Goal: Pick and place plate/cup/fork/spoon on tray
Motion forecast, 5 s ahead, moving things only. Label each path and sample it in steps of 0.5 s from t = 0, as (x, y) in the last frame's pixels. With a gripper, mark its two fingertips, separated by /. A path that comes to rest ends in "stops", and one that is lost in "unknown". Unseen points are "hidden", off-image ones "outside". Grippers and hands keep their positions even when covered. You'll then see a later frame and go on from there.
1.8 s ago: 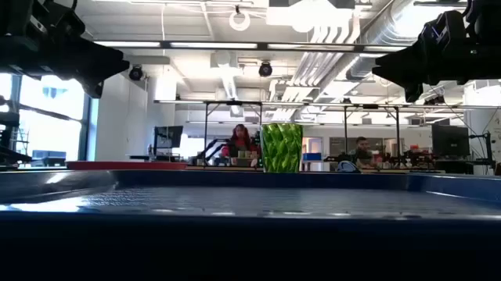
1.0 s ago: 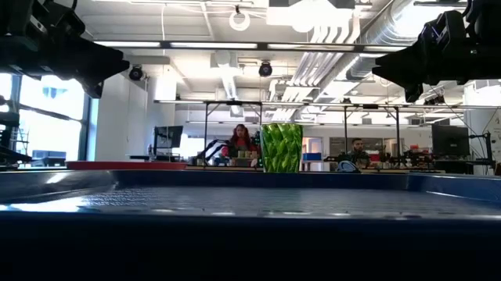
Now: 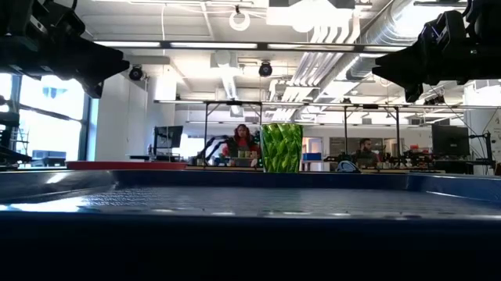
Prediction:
robot's left gripper: (129, 65)/(124, 58) (129, 65)/(124, 58) (129, 65)/(124, 58) (129, 65)/(124, 58) (129, 65)/(124, 57) (132, 42)/(128, 31) (127, 11)/outside outside (169, 5)/outside (160, 66)/(167, 62) (159, 116)/(167, 114)
robot's right gripper: (375, 64)/(372, 71) (375, 64)/(372, 71) (375, 64)/(372, 71) (375, 64)/(372, 71) (374, 62)/(372, 73) (374, 62)/(372, 73) (375, 50)/(372, 61) (381, 26)/(376, 38) outside/(388, 9) outside/(388, 9) (383, 18)/(379, 30)

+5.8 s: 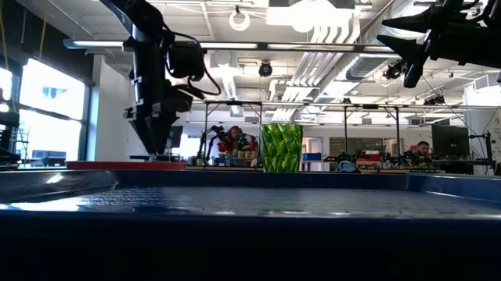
red plate: (126, 169) (126, 169) (127, 169) (131, 162) (138, 150) (151, 132) (173, 105) (204, 58) (235, 11) (254, 25) (273, 40)
robot's left gripper: (152, 153)/(160, 154) (150, 169)/(157, 172) (155, 172)/(157, 173) (153, 171)/(153, 172) (156, 146)/(156, 146) (160, 108)/(160, 108) (156, 86)/(156, 86) (166, 53)/(166, 53) outside outside (192, 38)/(192, 38)
robot's right gripper: (381, 26)/(376, 38) (380, 28)/(375, 40) (380, 28)/(375, 40) (380, 28)/(375, 40) (378, 31)/(375, 43) (377, 38)/(375, 49) (378, 41)/(377, 52) (378, 41)/(376, 52) (377, 42)/(376, 52) (377, 44)/(376, 55) (374, 53)/(374, 64)

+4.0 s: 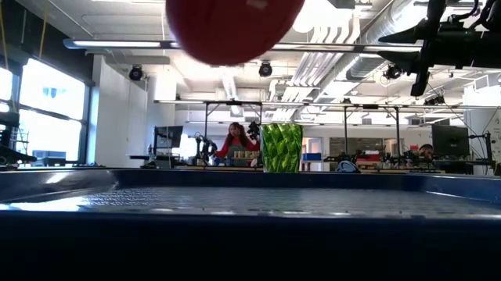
red plate: (235, 11) (254, 25) (273, 40) (282, 72) (285, 116) (286, 152) (283, 161) (280, 169) (279, 174) stops
robot's left gripper: outside outside (192, 38)/(192, 38) (137, 106)/(137, 106) (130, 150)/(130, 150) (130, 164)/(130, 164) (129, 166)/(123, 168) (129, 162)/(112, 167) (125, 137)/(109, 141) (103, 110)/(88, 112) (84, 101)/(72, 101)
robot's right gripper: (377, 42)/(376, 52) (377, 44)/(376, 55) (374, 53)/(374, 64) (374, 54)/(373, 64) (373, 53)/(373, 64) (373, 54)/(372, 65) (373, 55)/(372, 66) (373, 54)/(372, 65) (373, 53)/(372, 64) (374, 47)/(372, 59) (376, 27)/(374, 39)

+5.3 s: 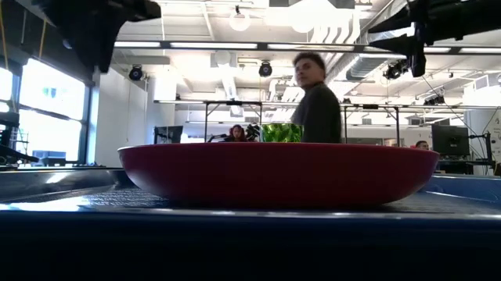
robot's left gripper: (108, 72)/(99, 72) (126, 63)/(122, 63) (133, 65)/(132, 65) (135, 68)/(136, 69) (133, 72)/(134, 73) (131, 74)/(132, 75) stops
robot's right gripper: (366, 35)/(366, 46) (341, 45)/(345, 54) (319, 59)/(325, 66) (303, 83)/(310, 89) (295, 91)/(303, 96) (278, 73)/(285, 79) (285, 52)/(290, 56) (297, 73)/(302, 77) (289, 104)/(297, 110) (290, 126)/(298, 130) (293, 136)/(301, 139)

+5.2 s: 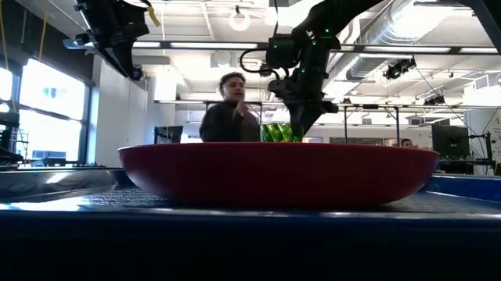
green faceted cup: (282, 149) (283, 140) (279, 99) (321, 78) (362, 58) (387, 73) (411, 87) (400, 118) (397, 139) (396, 144) (396, 144)
robot's right gripper: (296, 137)/(299, 138) (296, 129)/(296, 129) (297, 87)/(297, 87) (330, 52)/(330, 52) (373, 46)/(373, 46) (399, 32)/(399, 32) (423, 64)/(423, 64) (408, 102)/(408, 102) (404, 120)/(404, 120) stops

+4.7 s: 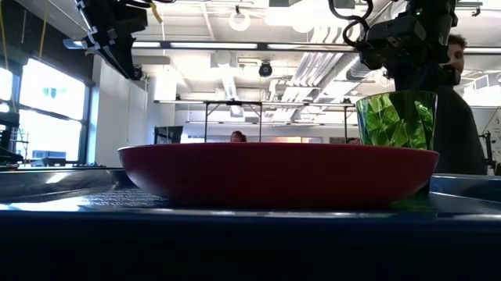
robot's left gripper: (130, 77)/(133, 77) (130, 77)/(133, 77) (130, 77)/(133, 77) (128, 81)/(130, 80) (125, 83)/(127, 83) (121, 81)/(124, 80) (91, 63)/(95, 60) (60, 36)/(64, 31) (9, 42)/(17, 35) outside/(1, 28) outside
robot's right gripper: (404, 121)/(406, 122) (402, 118)/(408, 122) (389, 95)/(399, 102) (372, 72)/(381, 79) (363, 70)/(372, 78) (363, 71)/(372, 78) (365, 71)/(373, 78) (368, 71)/(376, 78) (368, 71)/(376, 78) (366, 72)/(374, 79) (359, 73)/(367, 80)

